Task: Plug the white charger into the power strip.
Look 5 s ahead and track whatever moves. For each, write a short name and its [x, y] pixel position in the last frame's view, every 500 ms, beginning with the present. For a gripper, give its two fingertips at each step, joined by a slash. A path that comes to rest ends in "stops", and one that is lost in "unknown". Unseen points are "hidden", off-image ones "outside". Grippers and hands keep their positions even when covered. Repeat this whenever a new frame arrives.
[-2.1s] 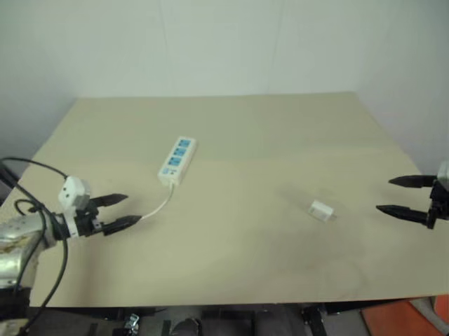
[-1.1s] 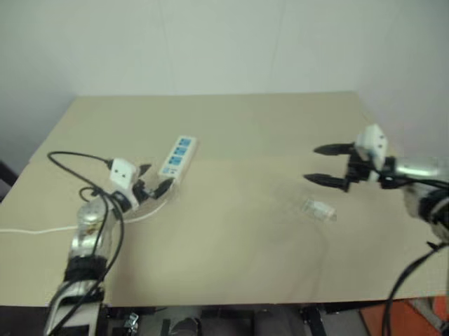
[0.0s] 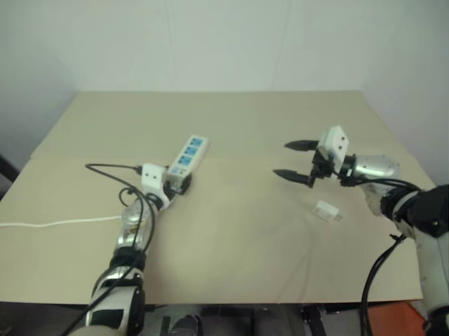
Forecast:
white power strip with blue sockets: [188, 160] [202, 171] [217, 185] [233, 206] [234, 207] [236, 207] [236, 207] [236, 207] [236, 207] [236, 208] [238, 212]
white charger: [327, 211] [325, 210] [322, 209] [326, 210] [321, 208] [321, 208] [321, 208] [322, 208] [321, 208] [321, 203] [308, 187]
left gripper: [172, 166]/[192, 175] [182, 173]/[199, 185] [193, 181]/[207, 198] [207, 197]/[215, 218] [208, 196]/[215, 217] [210, 196]/[217, 217] [211, 197]/[217, 218] [211, 197]/[217, 218] stops
right gripper: [284, 146]/[273, 171] [292, 152]/[282, 173] [302, 160]/[294, 175] [290, 190]/[291, 196] [304, 196]/[304, 202] [307, 202]/[305, 213] [301, 206]/[301, 216] [298, 207]/[299, 215] [304, 204]/[303, 212] [308, 199]/[306, 206] [296, 182]/[293, 190]

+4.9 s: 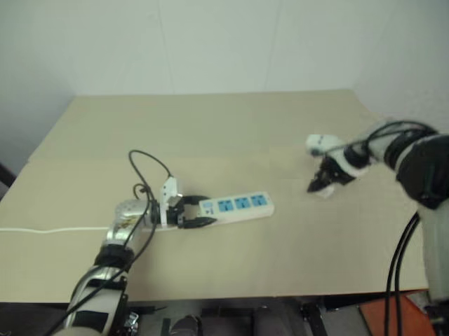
white power strip with blue sockets: [236, 209] [246, 222] [246, 222] [246, 222] [246, 222] [246, 222] [246, 222] [246, 222] [246, 224] [246, 226] [243, 228]
white charger: [323, 188] [248, 184] [237, 189] [235, 192] [234, 197] [233, 200] [233, 202] [234, 205] [234, 207] [233, 210] [231, 212]
left gripper: [210, 198]/[217, 220] [219, 206]/[222, 230] [219, 206]/[222, 230] [219, 206]/[222, 230] [220, 207]/[223, 230] [220, 207]/[223, 231] [220, 207]/[223, 231] [220, 207]/[223, 231] [220, 209]/[224, 233] [220, 212]/[223, 235] [218, 213]/[222, 237]
right gripper: [310, 184]/[307, 192] [241, 173]/[238, 183] [230, 177]/[227, 188] [228, 180]/[226, 189] [227, 185]/[224, 195] [226, 188]/[224, 198] [226, 190]/[224, 200] [227, 193]/[225, 204] [227, 196]/[225, 206] [227, 199]/[224, 209] [224, 201]/[222, 211]

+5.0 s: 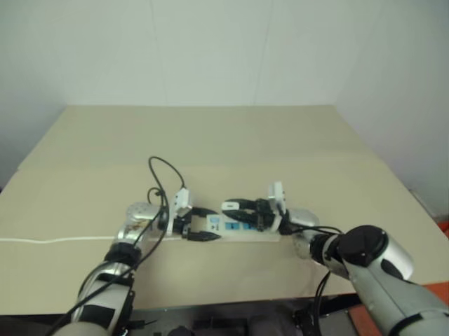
right gripper: [224, 201]/[222, 211] [228, 197]/[223, 223] [236, 200]/[233, 228] [241, 188]/[240, 218] [239, 192]/[241, 221] [234, 195]/[233, 225] [233, 206]/[230, 219] [236, 201]/[233, 213] [234, 202]/[232, 215] stops

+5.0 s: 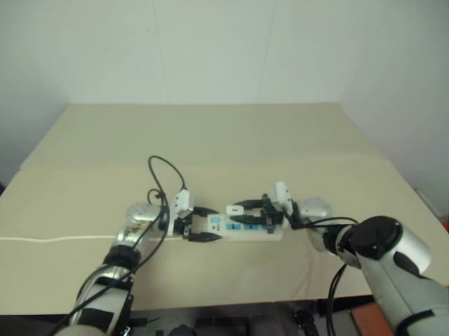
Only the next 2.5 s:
left gripper: [219, 213]/[222, 237] [219, 213]/[222, 237] [221, 213]/[221, 241] [196, 197]/[194, 227] [189, 203]/[187, 232] [192, 207]/[189, 236]
right gripper: [232, 204]/[229, 218] [235, 203]/[233, 226] [236, 201]/[234, 227] [281, 183]/[281, 211] [300, 191]/[302, 220] [303, 198]/[305, 226]

